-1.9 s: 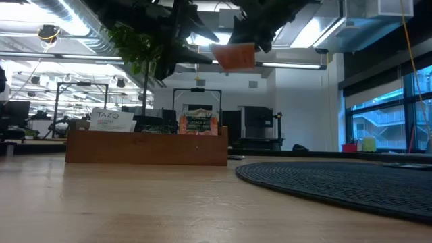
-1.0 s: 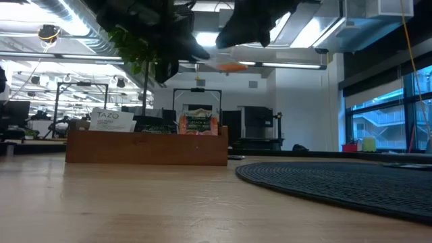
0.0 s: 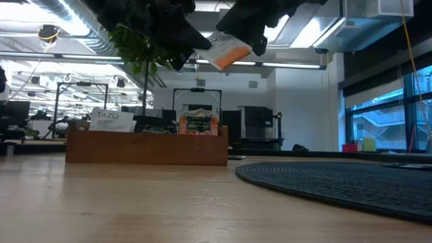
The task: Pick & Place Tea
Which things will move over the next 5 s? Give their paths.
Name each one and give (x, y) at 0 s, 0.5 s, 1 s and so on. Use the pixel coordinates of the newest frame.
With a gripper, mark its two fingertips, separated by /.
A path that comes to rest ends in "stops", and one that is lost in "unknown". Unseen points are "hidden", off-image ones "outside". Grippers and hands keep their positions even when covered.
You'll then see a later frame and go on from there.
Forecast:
white and orange Tazo tea packet: (223, 51) (224, 53) (200, 62) (136, 85) (120, 111) (112, 125) (111, 127) (111, 128) (111, 130) (112, 133) (109, 134)
robot's left gripper: (211, 54)/(211, 54) (212, 53)/(212, 53) (199, 62)/(199, 62) (135, 81)/(135, 81) (113, 107)/(113, 107) (111, 125)/(110, 125) (111, 125)/(111, 123) (130, 90)/(130, 84) (122, 109)/(121, 105) (115, 140)/(115, 139) (110, 147)/(109, 147)
robot's right gripper: (218, 30)/(219, 42) (216, 38)/(216, 39) (218, 16)/(219, 20) (241, 42)/(242, 45) (242, 46)/(243, 48) (249, 54)/(250, 56) (249, 54)/(250, 56) (250, 55)/(251, 56) (252, 56)/(252, 58) (255, 59)/(256, 61) (256, 59)/(256, 61)

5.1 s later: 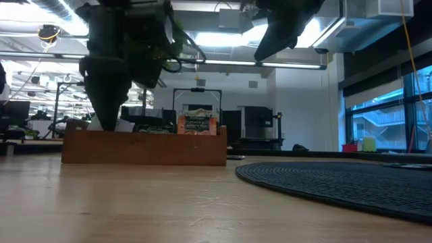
dark green mint tea packet: (410, 166) (410, 166) (410, 166) (410, 166) (410, 166) (411, 165) (412, 163) (413, 163) (398, 151) (328, 96) (259, 42)
robot's left gripper: (111, 143)/(110, 143) (115, 113)/(116, 111) (152, 83)/(156, 78) (168, 71)/(171, 65) (167, 71)/(170, 65) (167, 70)/(169, 64) (167, 70)/(169, 64) (167, 70)/(169, 64) (167, 70)/(169, 64) (167, 71)/(169, 64) (195, 43)/(199, 34)
robot's right gripper: (256, 59)/(256, 61) (256, 60)/(257, 61) (343, 91)/(346, 90) (348, 92)/(355, 91) (350, 101)/(361, 100) (392, 152)/(403, 148) (395, 172)/(406, 170) (399, 173)/(405, 172) (403, 173)/(404, 172) (372, 140)/(372, 140) (257, 48)/(257, 48)

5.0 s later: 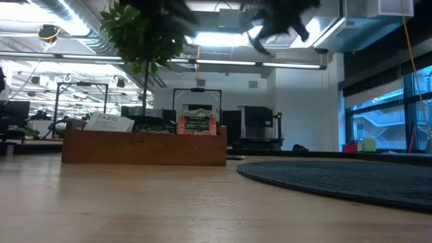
dark green mint tea packet: (259, 42) (242, 35) (226, 29) (225, 26) (219, 24) (214, 24) (209, 22) (215, 5) (216, 4) stops
robot's left gripper: (195, 43)/(199, 34) (208, 14)/(211, 5) (209, 43)/(214, 40) (211, 42)/(217, 38) (214, 36)/(219, 31) (214, 35)/(215, 35) (206, 35)/(206, 35) (211, 15)/(211, 14) (212, 10)/(212, 10) stops
robot's right gripper: (257, 48)/(257, 48) (230, 13)/(230, 13) (225, 20)/(225, 20) (225, 17)/(225, 17) (218, 19)/(218, 19) (211, 12)/(212, 13) outside outside outside outside outside

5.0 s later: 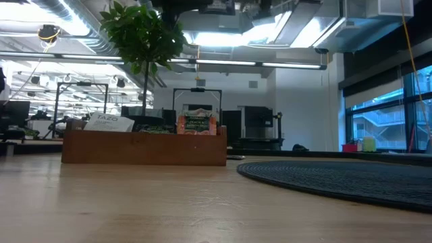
dark green mint tea packet: (217, 1) (216, 2) (216, 3) (216, 5) (187, 22) (152, 99) (153, 109) (154, 120) (155, 129) stops
robot's left gripper: (212, 9)/(212, 9) (212, 8)/(212, 8) (210, 14)/(210, 13) (205, 15)/(205, 10) outside outside outside outside outside (160, 1)/outside (170, 22)/(171, 13)
robot's right gripper: outside outside outside outside (200, 8)/(200, 8) (162, 80)/(162, 80) (162, 100)/(162, 100) (162, 121)/(162, 121) (163, 107)/(165, 110) (189, 63)/(191, 69) (232, 101)/(236, 105)

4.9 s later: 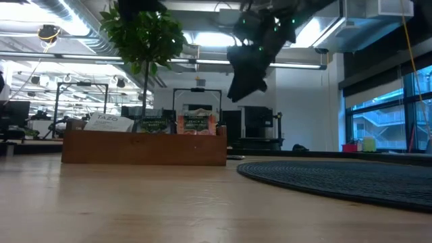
dark blue-green tea packet: (233, 157) (233, 157) (233, 157) (233, 157) (233, 157) (232, 157) (229, 156) (228, 137) (224, 112) (215, 81) (205, 50)
robot's left gripper: (166, 14)/(166, 5) (174, 47)/(177, 40) (179, 70)/(182, 66) (184, 77)/(188, 72) (184, 77)/(188, 72) (185, 76)/(189, 71) (185, 76)/(189, 71) (186, 75)/(190, 70) (190, 71)/(193, 65) (195, 55)/(200, 39) (194, 50)/(201, 28)
robot's right gripper: (228, 95)/(231, 99) (233, 103)/(236, 106) (233, 129)/(236, 132) (238, 150)/(241, 153) (240, 159)/(240, 160) (242, 171)/(242, 170) (241, 170)/(241, 170) (237, 142)/(237, 142) (234, 111)/(234, 111) (238, 79)/(238, 79) (231, 45)/(231, 45)

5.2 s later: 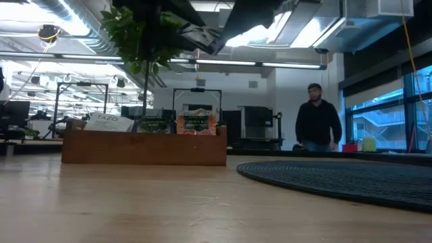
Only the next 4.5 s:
dark blue-green tea packet: (201, 38) (196, 38) (174, 29) (166, 11) (166, 11) (166, 10) (168, 5) (162, 42) (154, 90) (151, 124)
robot's left gripper: (196, 55)/(204, 33) (205, 40)/(208, 31) (190, 29)/(190, 29) (172, 5)/(172, 5) (171, 4)/(171, 4) outside outside outside outside outside
robot's right gripper: (224, 39)/(224, 39) (219, 35)/(219, 35) (225, 31)/(227, 36) outside outside outside outside (177, 2)/(177, 2) (154, 66)/(154, 67) (151, 112)/(151, 112)

